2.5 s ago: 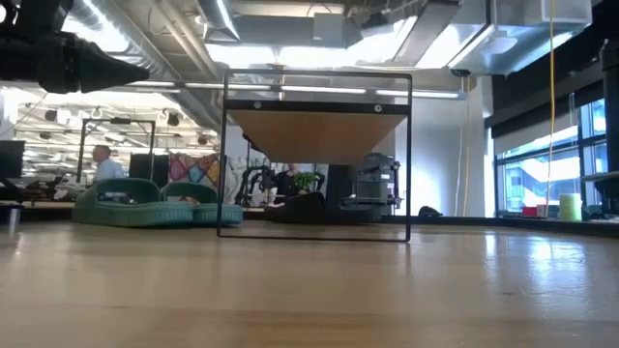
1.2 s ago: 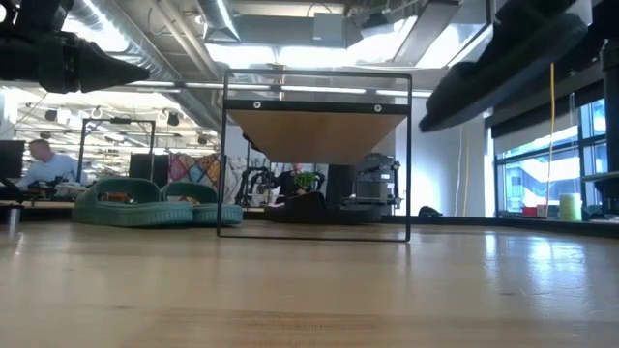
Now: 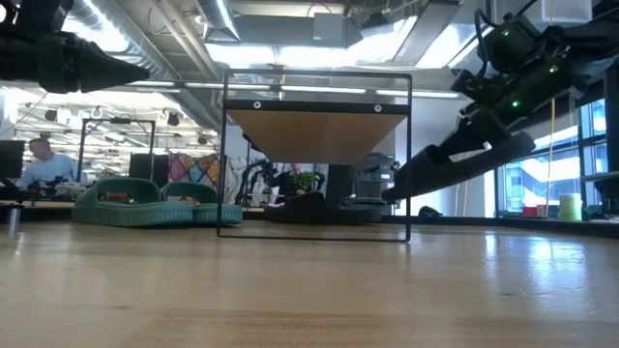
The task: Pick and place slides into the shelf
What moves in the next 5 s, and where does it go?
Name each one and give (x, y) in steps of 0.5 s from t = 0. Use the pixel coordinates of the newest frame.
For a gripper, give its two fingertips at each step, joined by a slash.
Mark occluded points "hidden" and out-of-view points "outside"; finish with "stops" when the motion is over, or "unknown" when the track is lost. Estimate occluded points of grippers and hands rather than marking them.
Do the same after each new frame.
black slide sandal: (457, 168) (445, 188) (411, 203) (401, 209) (396, 213) (395, 214) (395, 214) (395, 214) (395, 214) (395, 214) (388, 213)
robot's right gripper: (432, 156)/(432, 156) (410, 173)/(410, 173) (387, 185)/(386, 184) (382, 190)/(381, 188) (389, 198)/(386, 193) (408, 182)/(410, 183) (437, 160)/(445, 166) (462, 187)/(477, 193) (460, 208)/(476, 215) (454, 213)/(469, 221) (452, 225)/(457, 228)

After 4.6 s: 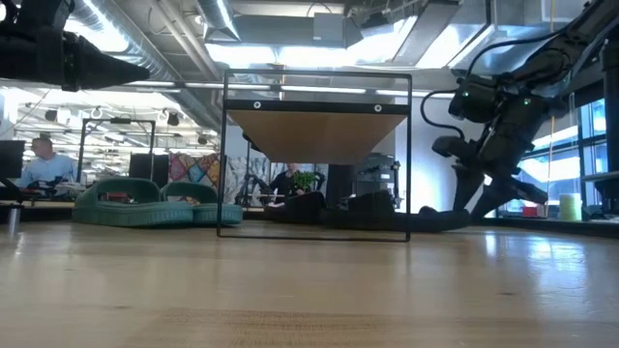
black slide sandal: (395, 214) (387, 213) (370, 212) (354, 211) (338, 211) (321, 211) stops
wooden shelf with black metal frame: (315, 152) (315, 152) (315, 152) (310, 152) (306, 152) (301, 152) (301, 152) (301, 152) (301, 152) (295, 152) (288, 152)
robot's left gripper: (148, 76)/(148, 75) (148, 76)/(148, 75) (148, 76)/(148, 75) (148, 76)/(148, 75) (148, 79)/(148, 79) (148, 86)/(147, 88) stops
robot's right gripper: (455, 214)/(469, 222) (449, 224)/(453, 226) (432, 213)/(434, 214) (424, 206)/(425, 207) (404, 205)/(405, 206) (380, 218)/(381, 219) (380, 220)/(383, 222) (377, 217)/(387, 223) (375, 214)/(387, 221) (374, 214)/(387, 220) (376, 192)/(389, 198)

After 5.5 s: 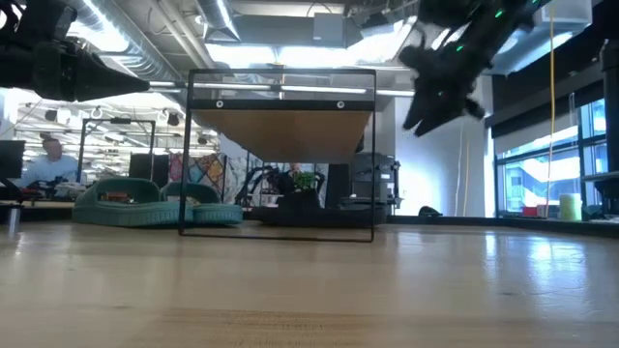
robot's left gripper: (148, 86)/(147, 88) (141, 94)/(146, 93) (140, 75)/(145, 72) (154, 96)/(158, 93) (156, 134)/(161, 134) (167, 138)/(174, 136) (159, 162)/(166, 161) (163, 163)/(170, 163) (167, 164)/(178, 163) (172, 163)/(176, 171) (172, 177)/(177, 189)
robot's right gripper: (405, 130)/(415, 136) (426, 147)/(431, 148) (406, 157)/(411, 160) stops

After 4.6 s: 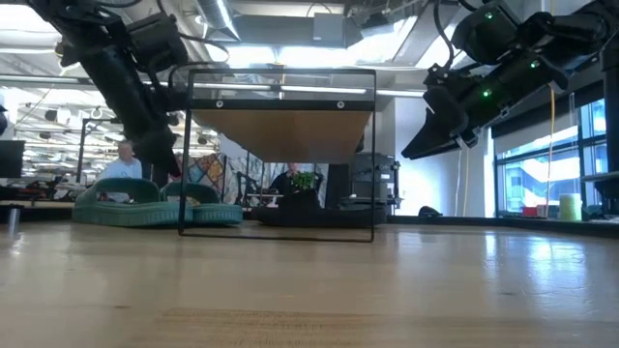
green slide sandal: (196, 206) (194, 206) (189, 206) (182, 184) (175, 162) (173, 119) (186, 73) (225, 43) (280, 33) (307, 26) (312, 20)
robot's left gripper: (171, 163)/(175, 174) (169, 177)/(174, 191) (168, 182)/(172, 188) (170, 184)/(170, 184) (171, 148)/(171, 148) (162, 106)/(162, 106) (173, 57)/(173, 57) (212, 25)/(212, 25) (274, 15)/(274, 15) (292, 1)/(292, 1) outside
robot's right gripper: (404, 155)/(409, 157) (405, 156)/(409, 158) (405, 156)/(409, 158) (405, 156)/(409, 158) (405, 156)/(409, 158) (405, 156)/(409, 158) (395, 143)/(400, 150) (373, 83)/(378, 106) (364, 28)/(365, 57) (361, 25)/(363, 56) (356, 19)/(358, 64)

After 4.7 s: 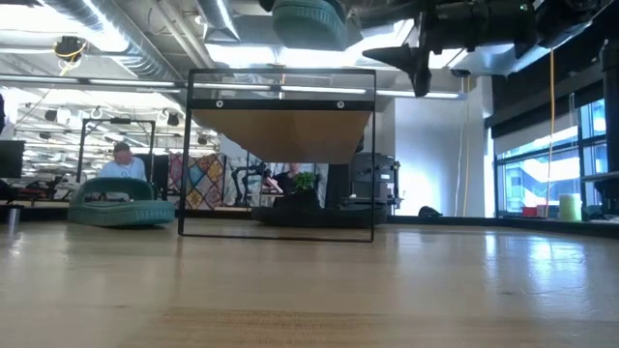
green slide sandal: (309, 22) (312, 19) (311, 19) (310, 20) (309, 20) (308, 17) (309, 16) (316, 10) (360, 28) (404, 45) (441, 100)
robot's left gripper: (294, 0)/(294, 0) outside outside (292, 3)/(292, 3) outside/(290, 2) outside/(290, 3) outside outside (232, 14)/(236, 19) (204, 42)/(208, 48) (204, 54)/(205, 51)
robot's right gripper: (360, 22)/(362, 53) (348, 24)/(351, 70) (340, 8)/(339, 59) outside/(310, 36) (304, 4)/(305, 27) (305, 6)/(305, 21) (305, 13)/(306, 27) (310, 3)/(309, 16) (337, 12)/(337, 23) (425, 56)/(427, 65) (467, 99)/(471, 107)

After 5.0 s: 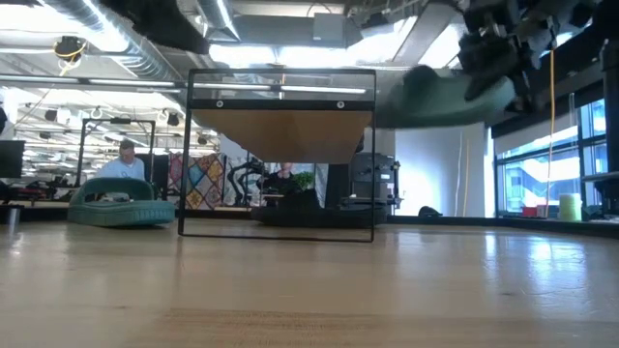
green slide sandal: (441, 100) (462, 141) (466, 171) (468, 195) (468, 205) (467, 213) stops
robot's left gripper: (204, 54)/(205, 51) (193, 84)/(195, 83) (191, 91)/(194, 90) (191, 91)/(193, 90) (191, 91)/(193, 90) (191, 92)/(193, 90) (191, 92)/(193, 90) (187, 97)/(190, 95) (187, 97)/(190, 95) (184, 101)/(187, 99) (183, 102)/(185, 101)
robot's right gripper: (467, 99)/(471, 107) (512, 116)/(518, 125) (522, 139)/(526, 148) (544, 204)/(546, 212) (537, 212)/(540, 222) (532, 217)/(536, 229) (525, 215)/(530, 220) (511, 176)/(532, 181) (531, 144)/(569, 151) (567, 160)/outside (558, 211)/(615, 219)

